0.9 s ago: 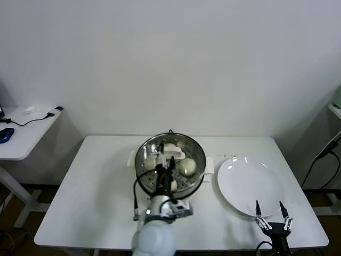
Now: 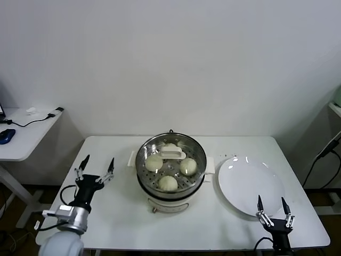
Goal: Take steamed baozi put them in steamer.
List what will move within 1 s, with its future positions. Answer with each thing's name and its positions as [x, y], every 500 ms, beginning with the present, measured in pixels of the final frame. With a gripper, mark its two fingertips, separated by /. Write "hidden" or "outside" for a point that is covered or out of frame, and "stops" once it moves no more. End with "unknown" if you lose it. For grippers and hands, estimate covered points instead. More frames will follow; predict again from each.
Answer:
robot's left gripper: [88, 155]/[112, 158] [92, 179]/[114, 182] [96, 189]/[118, 192]

